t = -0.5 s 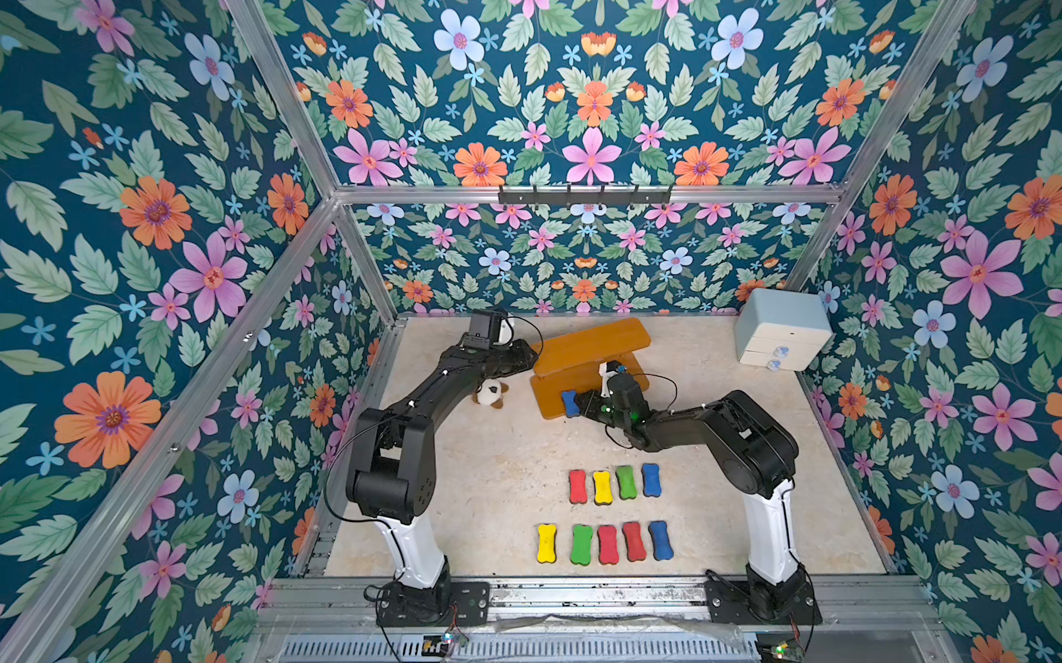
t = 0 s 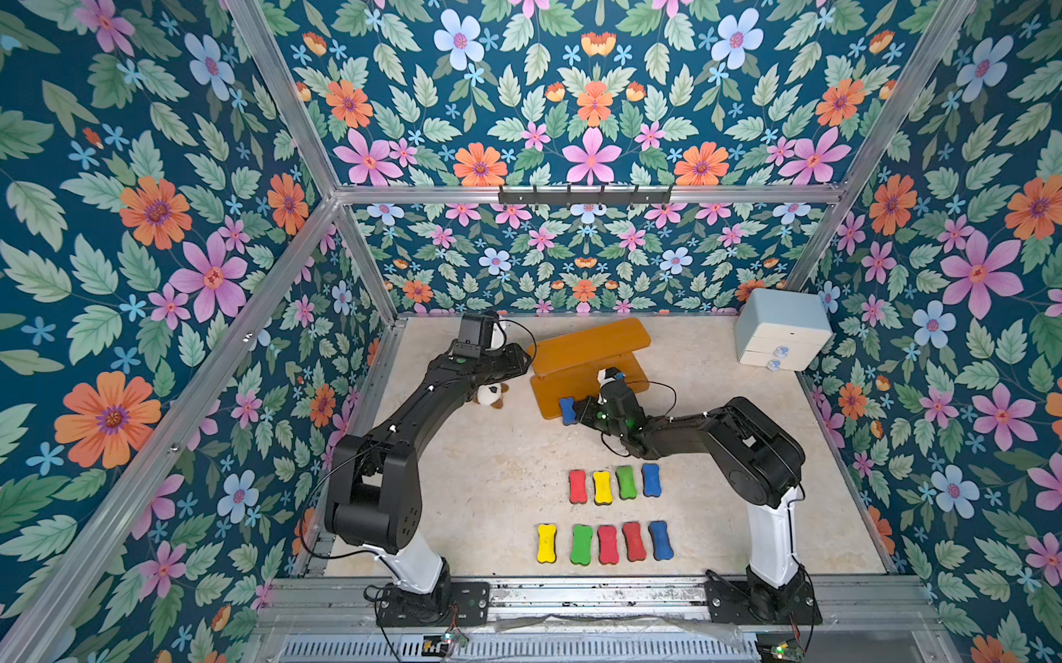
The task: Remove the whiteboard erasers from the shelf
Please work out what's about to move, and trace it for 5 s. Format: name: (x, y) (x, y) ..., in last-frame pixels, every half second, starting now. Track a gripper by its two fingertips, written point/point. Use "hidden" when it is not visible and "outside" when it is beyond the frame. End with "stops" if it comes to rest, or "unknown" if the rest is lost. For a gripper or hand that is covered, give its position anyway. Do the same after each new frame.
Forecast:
blue whiteboard eraser: (568, 409) (557, 437) (546, 464) (547, 479) (549, 486) stops
robot's left gripper: (518, 364)/(530, 360) (504, 386)/(518, 381) (494, 406)/(509, 402) (492, 407)/(507, 403) (491, 407)/(507, 403) (491, 407)/(507, 403) (488, 397)/(506, 393) (461, 382)/(498, 377) (449, 399)/(486, 398) (437, 419)/(474, 418) (434, 409)/(470, 410)
robot's right gripper: (575, 404)/(575, 405) (568, 415)/(569, 416) (554, 453)/(555, 453) (557, 475)/(557, 476) (556, 481)/(557, 481) (551, 479)/(557, 482) (543, 455)/(559, 458) (617, 421)/(644, 422) (694, 404)/(729, 408) (771, 403)/(806, 416) (738, 413)/(771, 422)

